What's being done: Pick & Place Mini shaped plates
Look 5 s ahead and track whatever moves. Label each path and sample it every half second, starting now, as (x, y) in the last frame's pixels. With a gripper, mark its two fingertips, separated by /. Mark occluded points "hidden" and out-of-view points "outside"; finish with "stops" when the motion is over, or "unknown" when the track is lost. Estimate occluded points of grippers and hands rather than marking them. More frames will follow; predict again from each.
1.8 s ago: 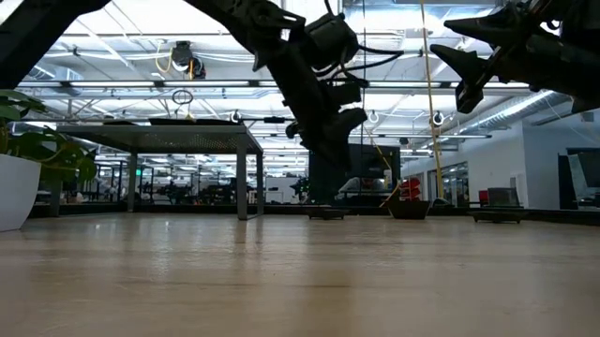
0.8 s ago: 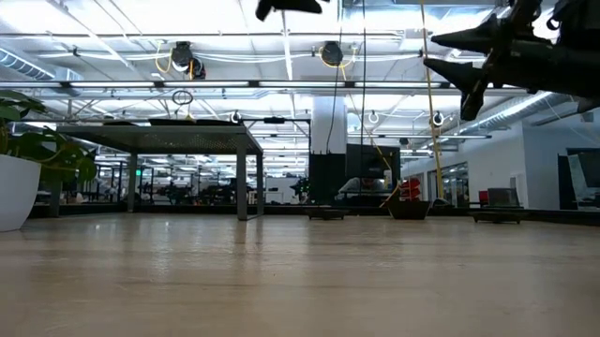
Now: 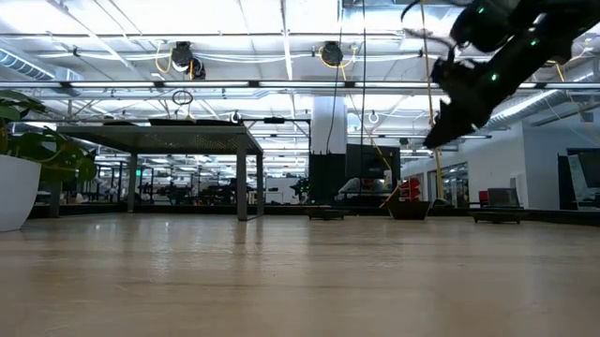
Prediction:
dark square mini dish: (409, 210) (409, 210) (409, 210) (383, 207) (341, 203) (299, 198) (278, 206) (275, 213) stops
robot's left gripper: outside outside outside outside outside outside outside (250, 15)/(251, 1) (274, 84)/(276, 72) (280, 183)/(280, 185) (285, 212)/(288, 216)
robot's right gripper: (422, 132)/(425, 134) (394, 169)/(397, 162) (402, 203)/(405, 196) (396, 199)/(396, 199) (364, 139)/(364, 139) (304, 163)/(304, 163) (283, 162)/(283, 162) (352, 73)/(350, 79) (426, 38)/(425, 45) (455, 62)/(455, 70) (450, 92)/(449, 98)

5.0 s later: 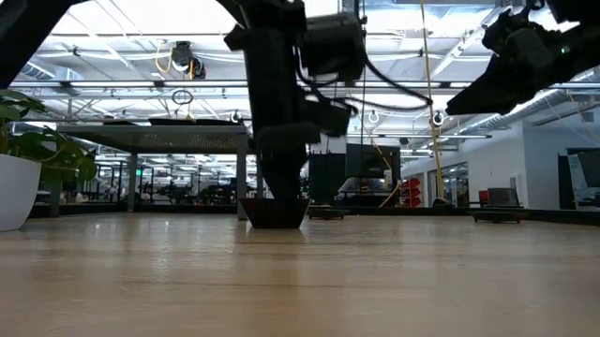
dark square mini dish: (275, 213) (275, 198) (266, 133) (221, 53) (176, 75) (178, 103) (175, 112) hidden hidden hidden hidden
robot's left gripper: (285, 212)/(288, 216) (285, 229)/(285, 229) (295, 139)/(295, 139) (231, 41)/(231, 41) (183, 81)/(183, 81) (190, 110)/(190, 110) (181, 116)/(181, 116) (180, 105)/(179, 107) (208, 74)/(209, 76) (278, 13)/outside outside
robot's right gripper: (450, 92)/(449, 98) (447, 105)/(445, 111) (449, 106)/(446, 113) (449, 106)/(446, 113) (448, 107)/(446, 113) (448, 107)/(446, 113) (448, 106)/(446, 113) (448, 106)/(446, 113) (448, 106)/(446, 113) (448, 106)/(446, 113) (446, 96)/(443, 103)

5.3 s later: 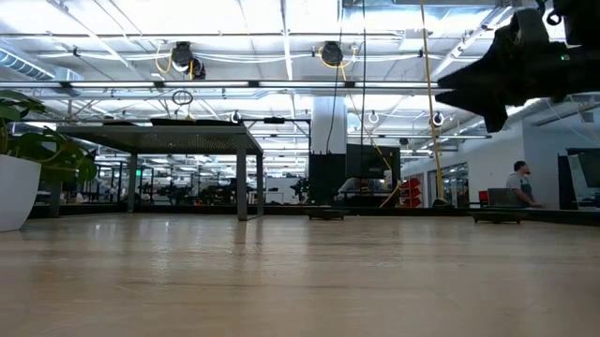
robot's right gripper: (443, 69)/(440, 83) (444, 48)/(440, 66) (467, 84)/(456, 102) (500, 98)/(473, 115) (559, 53)/(505, 87) outside outside (449, 177)/(449, 177) (313, 194)/(313, 194) (299, 173)/(303, 178) (382, 77)/(379, 90)

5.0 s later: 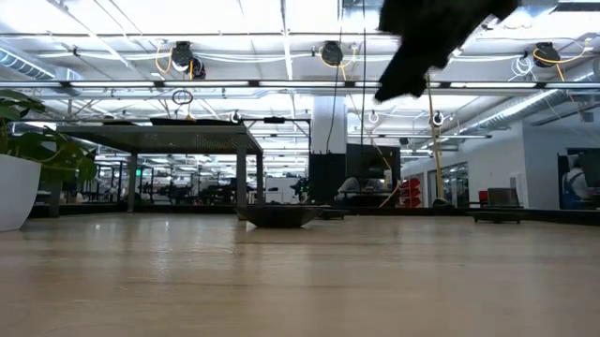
dark shallow rounded dish: (278, 215) (278, 215) (278, 215) (278, 215) (278, 213) (284, 185) (293, 81) (235, 75) (217, 106) (218, 109) (219, 115)
robot's left gripper: outside (279, 88)/(269, 84) (280, 181)/(270, 188) (275, 212)/(268, 220) (269, 220)/(264, 226) (282, 195)/(282, 195) (301, 65)/(302, 65) (243, 74)/(243, 74) (225, 105)/(225, 105) (227, 106)/(227, 107) (228, 120)/(228, 120)
robot's right gripper: (382, 77)/(379, 90) (464, 8)/(455, 28) (485, 62)/(476, 77) (477, 89)/(468, 101) (474, 107)/(466, 117) (474, 110)/(468, 121) stops

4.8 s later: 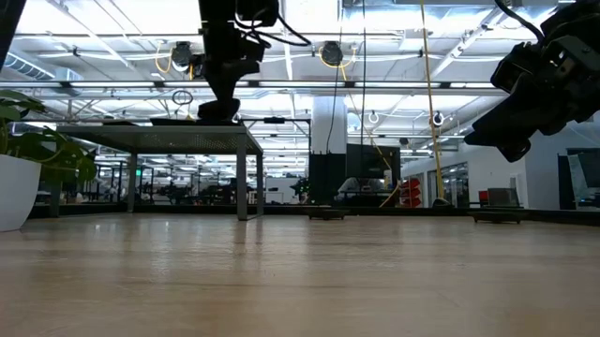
robot's left gripper: (227, 109)/(227, 109) (228, 124)/(229, 125) (219, 110)/(223, 115) (228, 75)/(237, 77) (300, 19)/(310, 5) outside outside outside outside outside outside
robot's right gripper: (475, 113)/(469, 124) (475, 113)/(469, 124) (475, 113)/(469, 124) (476, 114)/(469, 125) (475, 111)/(468, 122) (464, 81)/(457, 95) (443, 78)/(439, 92) (450, 145)/(453, 146) (464, 186)/(472, 183) (466, 204)/(477, 200) (472, 207)/(473, 206)

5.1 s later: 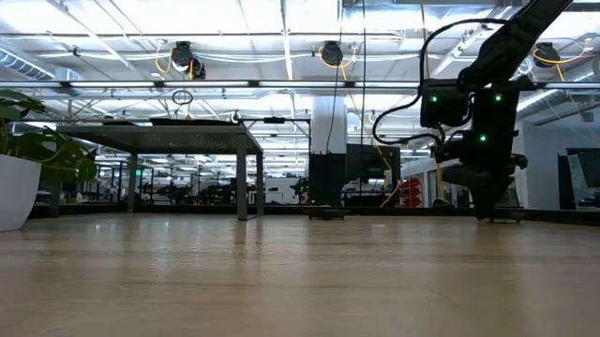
dark footed mini plate: (500, 214) (392, 187) (301, 183) (235, 214) (220, 223) (220, 223) (220, 223) (221, 223) (222, 223) stops
robot's left gripper: outside outside outside outside outside outside (217, 105)/(203, 96) (215, 190)/(195, 194) (197, 218)/(175, 227) (234, 199)/(217, 208) (235, 230)/(218, 240)
robot's right gripper: (472, 205)/(472, 204) (392, 151)/(392, 151) (307, 157)/(307, 158) (250, 150)/(249, 151) (305, 131)/(301, 135) (401, 70)/(398, 73) (452, 78)/(448, 84) (451, 108)/(447, 112) (449, 105)/(446, 111) stops

